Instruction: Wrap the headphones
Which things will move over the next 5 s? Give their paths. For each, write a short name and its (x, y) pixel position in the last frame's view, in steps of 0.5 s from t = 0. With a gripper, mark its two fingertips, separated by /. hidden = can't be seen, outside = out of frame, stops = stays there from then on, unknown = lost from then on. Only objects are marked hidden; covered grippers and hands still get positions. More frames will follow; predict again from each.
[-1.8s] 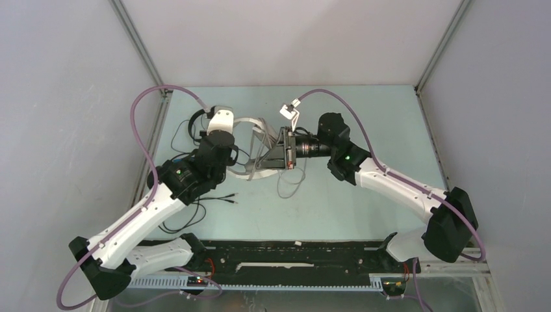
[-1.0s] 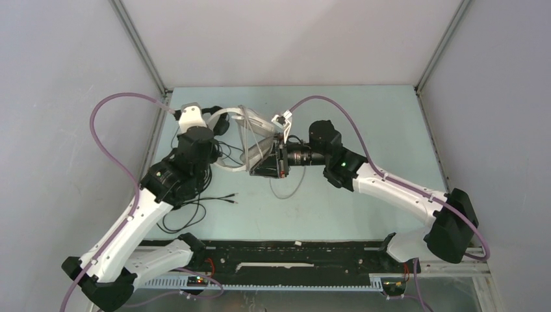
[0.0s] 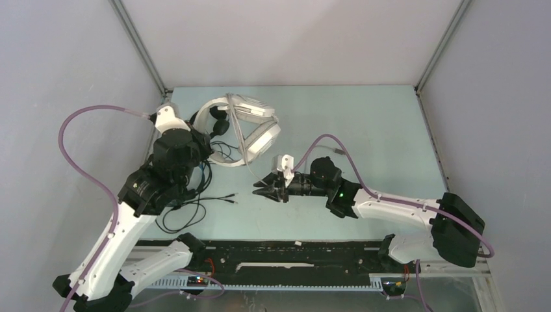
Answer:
white headphones with grey cable: (241, 128) (241, 124) (247, 121) (248, 113) (245, 112) (237, 116) (218, 109) (224, 111) (254, 155) (256, 175) (251, 178)
robot's left gripper: (207, 136)/(207, 136) (207, 131)/(207, 131) (217, 130)/(217, 129) (215, 120)/(215, 120) (217, 120)/(217, 120) (205, 122)/(205, 122) (182, 117)/(182, 117) (189, 114)/(189, 114) (225, 141)/(225, 141) (232, 154)/(232, 154) (225, 158)/(226, 158)
robot's right gripper: (252, 191)/(253, 186) (255, 184)/(256, 177) (256, 187)/(258, 179) (260, 192)/(262, 187) (266, 183)/(266, 183) (273, 177)/(273, 177) (274, 176)/(274, 176) (273, 177)/(273, 177) (289, 156)/(289, 156) (294, 143)/(294, 143) (291, 150)/(291, 150)

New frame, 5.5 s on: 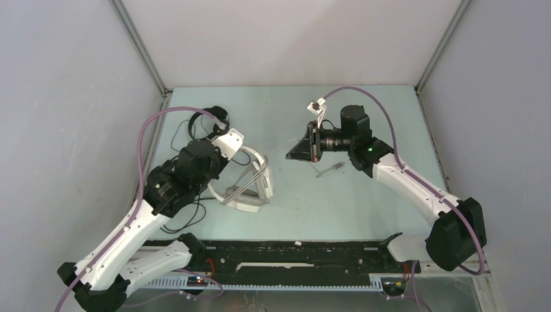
white headphones with grey cable: (245, 180) (245, 177) (248, 168) (251, 159) (251, 151) (249, 143) (248, 135) (249, 135) (250, 131) (249, 128) (248, 127)
robot's left gripper: (219, 152)/(220, 152) (218, 152)/(218, 152) (214, 152)/(214, 152) (214, 150)/(214, 150) (217, 151)/(217, 151) (215, 148)/(215, 148) (214, 145)/(214, 145) (216, 146)/(216, 146) (216, 140)/(216, 140) stops
robot's right gripper: (286, 156)/(286, 156) (271, 159)/(271, 159) (255, 163)/(255, 163) (248, 165)/(249, 165) (247, 168)/(247, 168) (247, 175)/(247, 174) (253, 174)/(253, 174) (256, 177)/(257, 176) (260, 184)/(262, 181) (252, 191)/(256, 184) (256, 200)/(259, 192)

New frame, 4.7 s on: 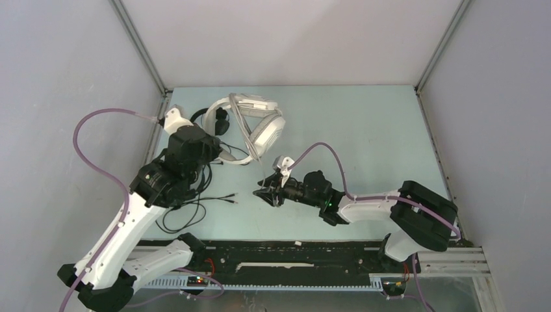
white headphones with grey cable: (248, 128) (247, 126) (247, 126) (255, 142) (269, 181) (254, 198) (251, 188) (257, 173) (260, 163) (258, 154) (256, 146)
robot's left gripper: (217, 139)/(217, 139) (216, 137)/(216, 137) (214, 137)/(214, 137) (223, 143)/(223, 142) (246, 160)/(247, 160) (238, 167)/(238, 167) (232, 153)/(232, 154) (227, 144)/(227, 144) (222, 139)/(223, 139) (220, 135)/(220, 135) (219, 130)/(219, 130)
robot's right gripper: (253, 192)/(257, 184) (257, 204)/(260, 196) (257, 200)/(259, 197) (267, 184)/(267, 184) (277, 172)/(277, 171) (285, 172)/(285, 172) (282, 173)/(282, 173) (277, 154)/(277, 154) (271, 149)/(271, 150) (268, 150)/(269, 150) (265, 149)/(266, 149)

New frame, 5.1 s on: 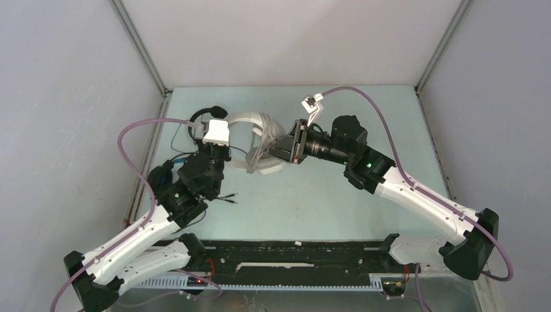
robot's left gripper: (219, 128)/(219, 128) (216, 126)/(217, 126) (218, 127)/(219, 127) (220, 129)/(220, 129) (221, 130)/(221, 130) (224, 131)/(224, 131) (225, 131)/(225, 131) (225, 132)/(225, 132) (225, 132)/(225, 132) (225, 134)/(225, 134) (221, 139)/(222, 139)
robot's right gripper: (263, 151)/(265, 150) (271, 170)/(274, 166) (278, 137)/(286, 130) (274, 136)/(280, 132) (273, 141)/(278, 138) (270, 146)/(272, 145) (275, 142)/(279, 139) (276, 145)/(278, 143) (271, 145)/(272, 144) (267, 142)/(268, 141) (263, 138)/(264, 137)

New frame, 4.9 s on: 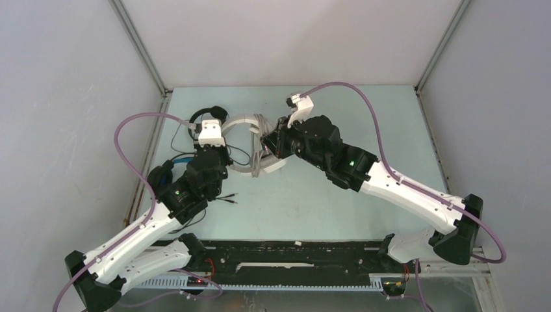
white headphones with grey cable: (257, 145) (255, 142) (255, 142) (254, 140) (255, 142) (256, 145) (257, 146) (257, 146) (273, 148) (289, 151) (306, 153)
robot's left gripper: (221, 138)/(222, 138) (223, 141)/(224, 140) (226, 143)/(226, 143) (228, 143)/(228, 143) (228, 143)/(228, 143) (229, 148)/(230, 148) (228, 148)/(229, 148) (228, 146)/(229, 146) (232, 138)/(232, 138) (245, 139)/(245, 139) (275, 142)/(275, 142)
robot's right gripper: (263, 138)/(264, 137) (261, 133)/(263, 133) (260, 131)/(262, 131) (258, 127)/(259, 127) (258, 127)/(260, 126) (260, 133)/(263, 132) (258, 137)/(263, 134) (273, 142)/(280, 137) (282, 141)/(289, 136) (288, 145)/(308, 133) (317, 136)/(340, 129)

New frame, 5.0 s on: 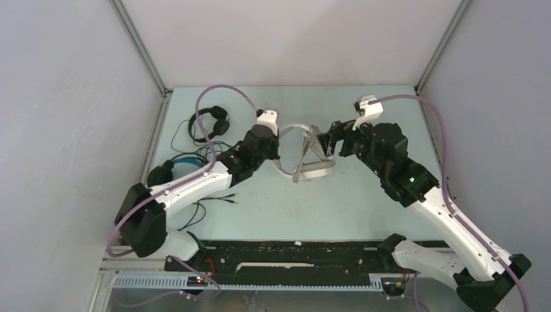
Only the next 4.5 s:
white headphones with grey cable: (307, 153) (315, 158) (322, 162) (327, 164) stops
robot's left gripper: (277, 143)/(277, 143) (293, 146)/(293, 146) (305, 149)/(305, 149) (307, 153)/(307, 153) (307, 152)/(311, 154) (299, 133)/(310, 135) (291, 154)/(299, 156) (286, 147)/(294, 148) (225, 134)/(239, 135) (197, 154)/(216, 154)
robot's right gripper: (318, 135)/(341, 128) (323, 133)/(340, 130) (334, 141)/(349, 141) (335, 143)/(344, 145) (331, 151)/(337, 153) (329, 153)/(334, 154) (330, 151)/(336, 152) (330, 149)/(338, 150) (297, 182)/(302, 179) (302, 189)/(305, 186)

